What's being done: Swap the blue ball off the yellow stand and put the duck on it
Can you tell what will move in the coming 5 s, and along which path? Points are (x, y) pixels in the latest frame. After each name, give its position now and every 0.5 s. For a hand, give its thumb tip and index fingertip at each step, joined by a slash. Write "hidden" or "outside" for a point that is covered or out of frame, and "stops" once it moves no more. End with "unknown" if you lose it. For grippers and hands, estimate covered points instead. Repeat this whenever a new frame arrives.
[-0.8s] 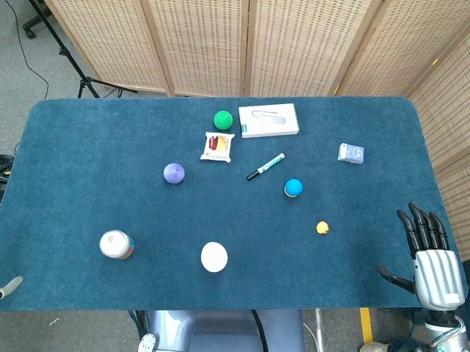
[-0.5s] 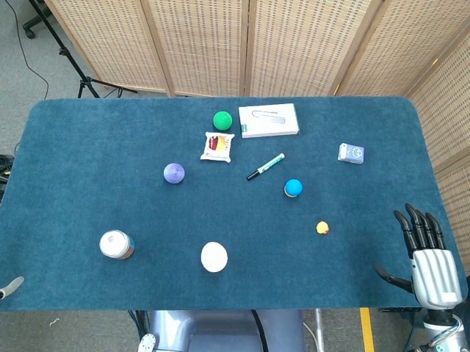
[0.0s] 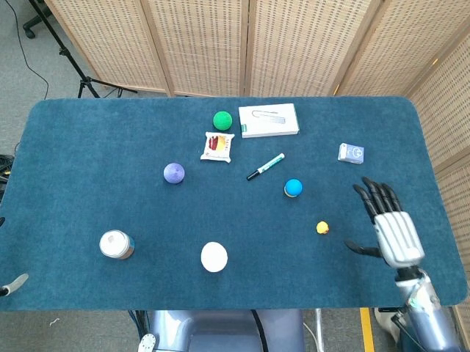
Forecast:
blue ball: (294, 187) (294, 187) (294, 187) (294, 187) (293, 187) (294, 181) (311, 174) (334, 181) (340, 177) stops
left robot hand: (27, 275)/(4, 218) (30, 269)/(8, 212) (34, 265)/(15, 208) (39, 263)/(23, 207) (39, 263)/(24, 206) (39, 263)/(23, 207) (40, 264)/(25, 208) (43, 264)/(29, 208) stops
right robot hand: (345, 242)/(353, 186) (310, 212)/(310, 172) (293, 197)/(290, 168) (296, 199)/(295, 173) (296, 197)/(295, 176) (297, 191)/(297, 172) (313, 186)/(313, 163) (329, 197)/(330, 165) (326, 219)/(320, 188) (319, 233)/(316, 212) (320, 237)/(317, 218)

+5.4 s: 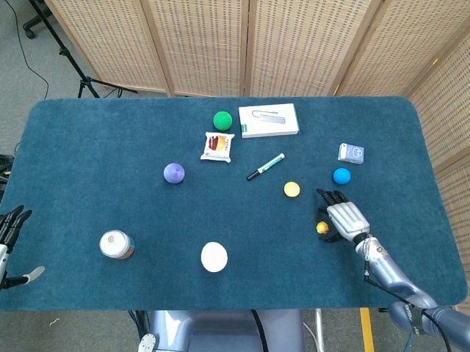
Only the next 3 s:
small yellow duck: (322, 228) (321, 226) (310, 204) (298, 189) (295, 188) stops
right robot hand: (321, 236)/(319, 220) (320, 233)/(319, 219) (309, 212)/(307, 197) (296, 197)/(295, 182) (292, 195)/(292, 181) (290, 194)/(290, 179) (288, 195)/(286, 174)

